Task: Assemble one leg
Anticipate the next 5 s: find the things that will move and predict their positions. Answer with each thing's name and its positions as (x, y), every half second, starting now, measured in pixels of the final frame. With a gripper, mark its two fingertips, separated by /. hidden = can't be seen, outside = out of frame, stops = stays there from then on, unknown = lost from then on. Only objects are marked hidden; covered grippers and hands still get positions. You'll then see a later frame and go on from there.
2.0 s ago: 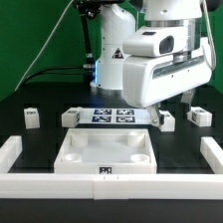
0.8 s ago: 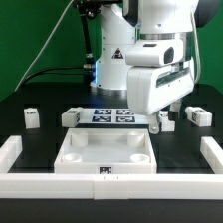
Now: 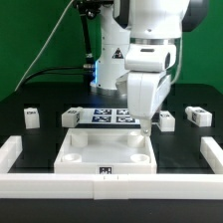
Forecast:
white square tabletop: (106, 153) (106, 153) (106, 153) (105, 153) (103, 154) (117, 154) (139, 154) (163, 157) stops
gripper: (147, 133)/(156, 122) (131, 134)/(131, 123) (114, 139)/(116, 127) (114, 145)/(116, 132) (115, 140)/(115, 137) (115, 139)/(115, 138) (145, 139)/(145, 138) (166, 143)/(166, 142) (167, 145)/(165, 140) (167, 149)/(164, 136) (168, 145)/(167, 132)

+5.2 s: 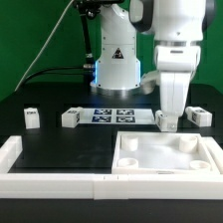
white table leg with markers: (199, 116) (199, 116) (199, 116) (199, 116) (199, 116) (199, 116) (199, 116) (199, 116) (197, 117) (199, 111) (202, 105)
gripper: (173, 127)/(174, 117) (174, 121)/(179, 112) (168, 119)/(190, 114) (188, 116)/(214, 112) (195, 114)/(220, 110) (191, 113)/(216, 110) (189, 113)/(211, 110) (184, 118)/(206, 115) (190, 117)/(200, 116) (190, 117)/(200, 116) (195, 100)/(206, 99)

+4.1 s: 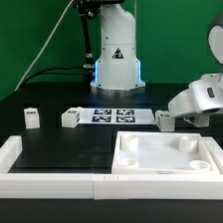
white table leg with markers: (197, 117) (200, 110) (202, 104) (205, 98) (203, 96) (199, 94) (195, 93) (193, 95) (190, 99) (195, 106) (199, 110)
gripper: (190, 117)/(200, 116) (190, 117)/(200, 115) (196, 96)/(207, 96) (200, 100)/(210, 99) (191, 96)/(203, 95) (199, 91)/(211, 89) (186, 92)/(199, 91) (184, 94)/(198, 93) (176, 95)/(190, 94) (185, 106)/(201, 106) (189, 109)/(204, 109)

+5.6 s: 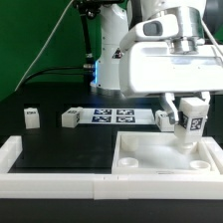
white table leg with markers: (191, 123) (208, 134) (207, 137) (207, 141) (207, 145) (208, 146) stops
gripper: (179, 122)/(195, 121) (199, 134)/(215, 132) (194, 136)/(210, 134) (197, 140)/(212, 138) (196, 146)/(212, 144) (187, 148)/(219, 145) (187, 134)/(221, 131) (191, 131)/outside (194, 131)/outside (195, 135)/(221, 129) (200, 134)/(215, 131)

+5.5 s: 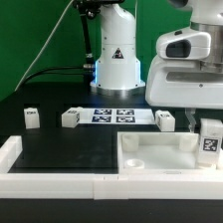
white table leg with markers: (209, 145) (208, 145) (208, 145) (208, 145) (208, 145) (209, 145) (205, 145) (203, 145) (207, 145) stops
gripper: (200, 133)/(219, 133) (205, 132)/(221, 137) (198, 130)/outside (192, 137)/outside (197, 141)/(221, 131) (204, 139)/(216, 134) (196, 138)/(213, 136) (193, 137)/(213, 139) (202, 137)/(219, 141) (195, 136)/outside (195, 140)/outside

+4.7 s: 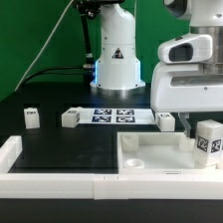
gripper: (195, 137)/outside (194, 142)/outside (202, 140)/(219, 136) (201, 140)/(217, 137) (195, 139)/(215, 139) (197, 138)/(213, 142) (192, 136)/(219, 144) (188, 137)/outside (190, 141)/outside (198, 141)/(220, 137) (201, 140)/(219, 138)

